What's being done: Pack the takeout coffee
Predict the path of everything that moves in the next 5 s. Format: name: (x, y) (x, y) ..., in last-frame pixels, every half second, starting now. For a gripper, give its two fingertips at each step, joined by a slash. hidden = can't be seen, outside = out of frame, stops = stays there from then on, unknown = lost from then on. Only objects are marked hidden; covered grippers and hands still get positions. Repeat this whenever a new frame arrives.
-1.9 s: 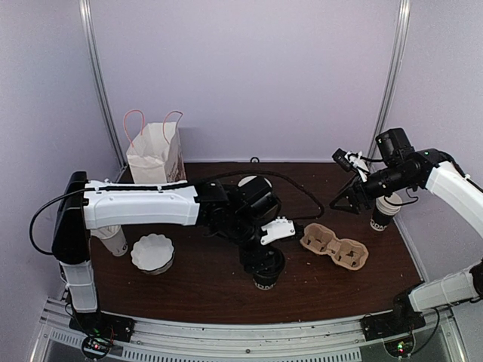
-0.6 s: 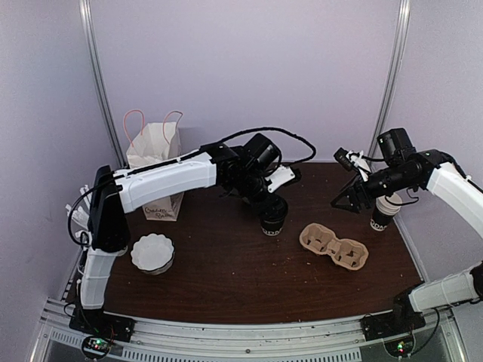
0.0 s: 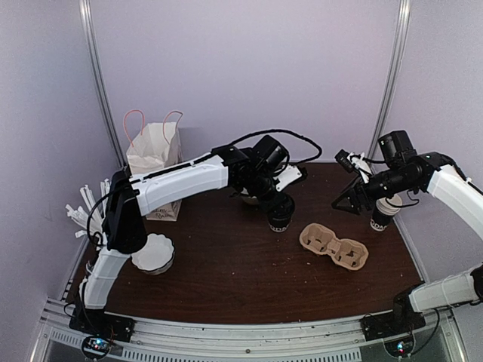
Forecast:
white paper bag with orange handles: (157, 171) (157, 171) (157, 171) (157, 171) (157, 171) (158, 171) (164, 159) (183, 146) (211, 180) (228, 225) (235, 248)
robot's left gripper: (276, 194)/(287, 212) (276, 194)/(289, 216) (261, 152)/(276, 181) (134, 120)/(158, 131) (124, 144)/(141, 146) (134, 142)/(141, 143) (146, 139)/(146, 139) (158, 103)/(158, 103) (186, 140)/(186, 140) (209, 189)/(209, 189) (222, 205)/(222, 205)
robot's right gripper: (333, 206)/(342, 195) (333, 205)/(341, 194) (332, 206)/(341, 195) (332, 205)/(340, 194) (333, 205)/(341, 194) (334, 205)/(342, 194) (334, 205)/(342, 194) (339, 198)/(348, 188) (346, 212)/(354, 202) (348, 230)/(353, 222) (341, 247)/(345, 238)

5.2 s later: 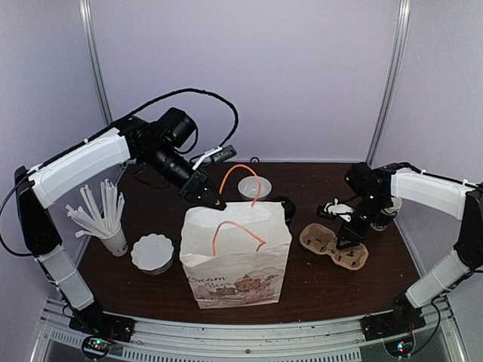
brown cardboard cup carrier: (334, 246) (334, 246) (334, 246) (334, 246) (334, 246) (334, 247) (334, 246) (337, 222) (332, 166) (298, 144) (244, 186)
robot's left gripper: (223, 207)/(224, 208) (220, 200)/(224, 206) (220, 194)/(224, 202) (219, 195)/(224, 203) (219, 195)/(223, 202) (218, 195)/(223, 203) (218, 197)/(223, 205) (217, 197)/(222, 205) (213, 184)/(218, 196) (193, 168)/(201, 183) (175, 165)/(188, 178)
robot's right gripper: (338, 248)/(342, 240) (332, 249)/(336, 241) (329, 249)/(333, 242) (329, 250)/(332, 242) (332, 244)/(336, 235) (330, 250)/(334, 240) (330, 250)/(333, 242) (335, 235)/(338, 229) (333, 169)/(336, 162) (302, 141)/(300, 133) (246, 191)/(243, 182)

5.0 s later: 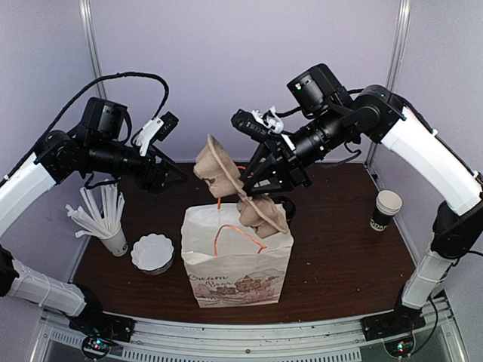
white paper bag with orange handles: (236, 253) (238, 254) (243, 255) (255, 254) (266, 250) (274, 252) (274, 250) stops
brown cardboard cup carrier: (241, 189) (233, 207) (246, 222) (255, 235) (268, 241) (275, 245) hidden hidden hidden hidden hidden
robot's left gripper: (173, 165)/(186, 178) (156, 163)/(171, 174) (156, 166)/(170, 177) (158, 167)/(172, 176) (163, 167)/(177, 176) (165, 168)/(178, 177) (166, 174)/(179, 183) (167, 176)/(180, 184) (186, 182)/(194, 193) (229, 171)/(234, 187) (271, 174)/(274, 186)
robot's right gripper: (244, 193)/(241, 184) (230, 209)/(229, 200) (245, 228)/(244, 219) (254, 246)/(251, 236) (267, 253)/(264, 243) (274, 264)/(271, 256) (273, 277)/(271, 268) (275, 278)/(272, 261) (276, 256)/(272, 236) (283, 237)/(277, 215) (304, 213)/(298, 191)

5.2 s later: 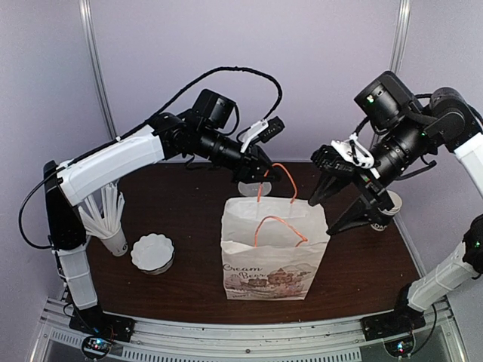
white paper bag with orange handles: (273, 247) (275, 246) (273, 236) (256, 225) (243, 236) stops
robot's left gripper: (279, 176)/(280, 179) (276, 179)/(276, 179) (269, 144)/(269, 144) (260, 131)/(260, 131) (246, 148)/(260, 162) (200, 149)/(216, 174) (181, 166)/(199, 191) (179, 163)/(198, 188) (184, 164)/(203, 188) stops
robot's right gripper: (328, 233)/(310, 204) (289, 248)/(281, 233) (278, 169)/(278, 169) (265, 170)/(265, 170) (269, 203)/(264, 173) (314, 183)/(317, 164) (297, 202)/(302, 187) (285, 206)/(291, 190) (280, 214)/(286, 197) (281, 215)/(287, 199) (281, 214)/(289, 195)

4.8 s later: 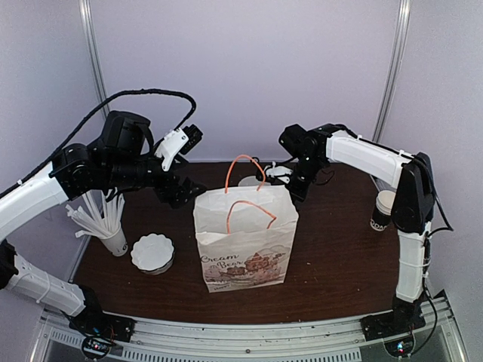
black lidded coffee cup: hidden hidden hidden hidden hidden (315, 214) (328, 196) (333, 170) (332, 143) (327, 132) (321, 146)
white paper bag with orange handles: (244, 238) (244, 238) (244, 238) (244, 238) (244, 238) (244, 238) (244, 238) (245, 238) (247, 236) (256, 224) (269, 207)
brown cardboard cup carrier: hidden hidden hidden hidden hidden hidden hidden hidden hidden (254, 242) (264, 216)
robot's left gripper: (187, 164)/(206, 189) (189, 164)/(208, 188) (191, 166)/(210, 190) (192, 166)/(210, 190) (193, 167)/(211, 191) (198, 159)/(215, 184) (220, 168)/(231, 194) (241, 172)/(246, 188) (261, 179)/(261, 179) (272, 160)/(272, 160) (276, 161)/(276, 161)
robot's right gripper: (281, 214)/(288, 196) (281, 214)/(289, 193) (281, 212)/(289, 191) (280, 216)/(288, 197) (281, 215)/(288, 199) (304, 205)/(311, 187) (337, 208)/(343, 187) (344, 176)/(352, 153) (347, 149)/(355, 126) (351, 140)/(353, 113) (349, 153)/(345, 126)

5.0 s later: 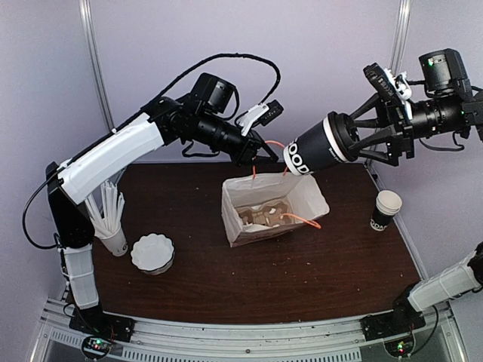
black lidded coffee cup: (321, 144) (316, 171) (303, 191) (298, 211) (294, 220) (292, 215) (300, 207) (303, 223) (297, 249) (294, 225) (288, 232)
white paper bag with orange handles: (269, 207) (267, 206) (270, 209) (272, 215) (269, 223) (274, 235) (275, 236) (274, 236) (275, 240) (268, 222) (272, 232)
brown cardboard cup carrier: (264, 216) (263, 215) (265, 219) (267, 223) (268, 230) (270, 235) (271, 235) (271, 235) (268, 236) (262, 232) (265, 235)
robot's left gripper: (276, 161)/(276, 161) (278, 161)/(278, 162) (279, 160)/(279, 160) (289, 169)/(289, 169) (284, 173)/(288, 177) (243, 167)/(265, 188) (255, 199)/(280, 218) (258, 195)/(276, 211) (241, 185)/(265, 206) (243, 167)/(265, 193) (201, 143)/(224, 155)
robot's right gripper: (350, 150)/(346, 123) (336, 176)/(336, 149) (315, 200)/(313, 171) (311, 221)/(305, 190) (305, 231)/(296, 202) (306, 223)/(297, 193) (311, 214)/(307, 185) (314, 231)/(308, 203) (312, 254)/(301, 225) (306, 232)/(300, 202) (305, 241)/(293, 213)

